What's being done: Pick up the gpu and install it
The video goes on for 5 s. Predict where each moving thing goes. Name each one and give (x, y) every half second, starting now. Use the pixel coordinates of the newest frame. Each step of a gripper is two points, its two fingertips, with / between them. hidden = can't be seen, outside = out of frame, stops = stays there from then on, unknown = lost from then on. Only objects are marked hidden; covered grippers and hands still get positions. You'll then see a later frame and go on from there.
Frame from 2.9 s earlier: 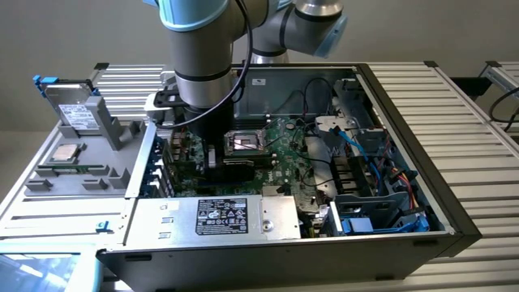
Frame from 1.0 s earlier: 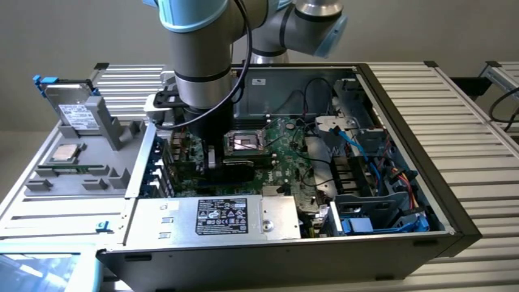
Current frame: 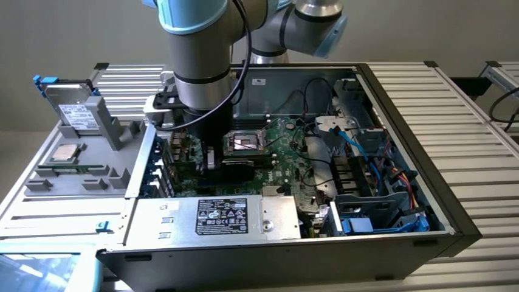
gripper: (217, 172)/(217, 180) (217, 168)/(217, 181) (217, 161)/(217, 175) (216, 153)/(215, 167) (215, 146)/(215, 160) (215, 146)/(214, 160) (214, 146)/(214, 160) (214, 148)/(214, 158) (213, 152)/(213, 153) (212, 155)/(212, 156) (211, 157)/(211, 158)

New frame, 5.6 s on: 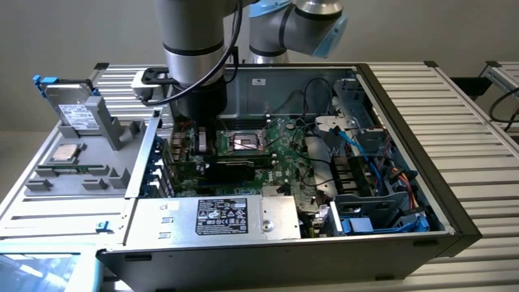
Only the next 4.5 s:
gripper: (210, 160)/(210, 160) (211, 162)/(210, 163) (210, 155)/(210, 156) (218, 154)/(218, 155) (223, 157)/(223, 157) (223, 160)/(223, 161) (223, 162)/(223, 162) (222, 155)/(222, 155) (219, 146)/(219, 147) (218, 146)/(218, 146)

